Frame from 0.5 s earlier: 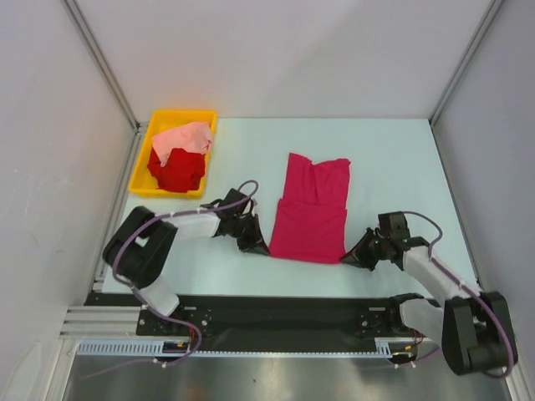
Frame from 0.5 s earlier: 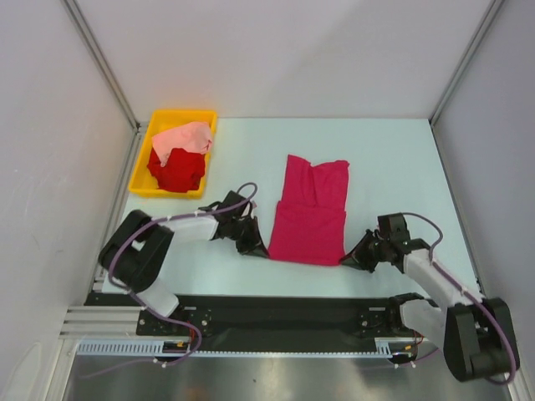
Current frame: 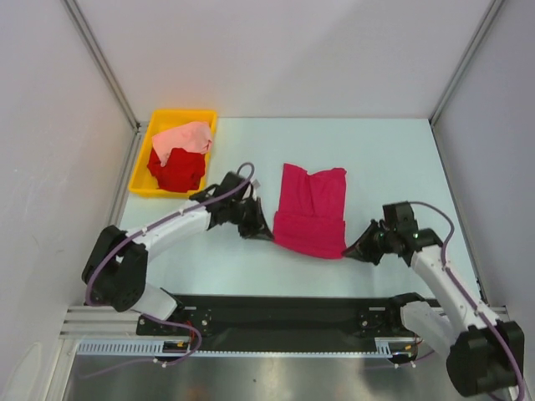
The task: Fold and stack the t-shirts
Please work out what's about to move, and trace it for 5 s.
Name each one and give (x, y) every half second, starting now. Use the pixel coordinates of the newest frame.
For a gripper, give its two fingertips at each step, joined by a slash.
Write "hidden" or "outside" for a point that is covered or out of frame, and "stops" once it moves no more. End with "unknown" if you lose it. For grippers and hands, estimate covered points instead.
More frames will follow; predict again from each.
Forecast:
crimson t-shirt: (312, 212) (312, 204) (313, 196) (313, 189) (313, 189) (313, 188) (313, 188) (313, 187) (313, 187) (323, 183) (335, 178)
robot's left gripper: (273, 237)/(273, 237) (284, 176)/(284, 176) (287, 167)/(287, 167) (289, 157)/(289, 157) (282, 155)/(288, 150) (295, 165)/(299, 163) (304, 174)/(306, 172) (299, 161)/(301, 159) (283, 161)/(289, 155) (254, 209)/(262, 208) (252, 213)/(260, 212)
robot's right gripper: (344, 254)/(344, 254) (347, 191)/(347, 191) (346, 175)/(346, 175) (345, 168)/(345, 168) (346, 161)/(349, 164) (335, 168)/(337, 171) (326, 172)/(326, 172) (343, 162)/(343, 163) (352, 156)/(367, 169) (330, 170)/(341, 177) (342, 177)/(342, 177)

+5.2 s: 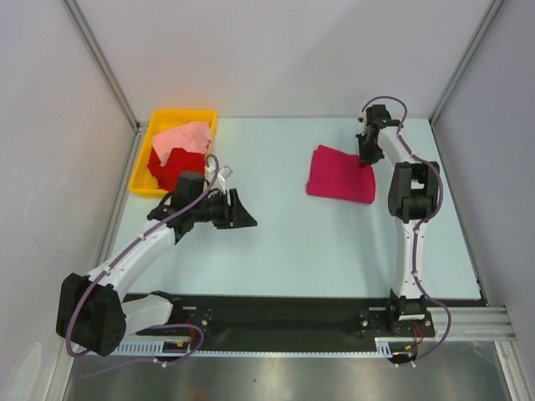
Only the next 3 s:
crimson t-shirt: (341, 175) (387, 157) (399, 146) (405, 141) stops
robot's left gripper: (248, 223)/(256, 222) (247, 230)/(254, 230) (250, 219)/(257, 219) (252, 216)/(259, 215) (253, 217)/(260, 215) (251, 207)/(259, 207) (244, 229)/(256, 230)
robot's right gripper: (366, 167)/(366, 167) (414, 148)/(414, 148) (420, 133)/(420, 133) (426, 131)/(426, 131) (415, 125)/(437, 123) (423, 118)/(449, 125) (337, 192)/(354, 209)

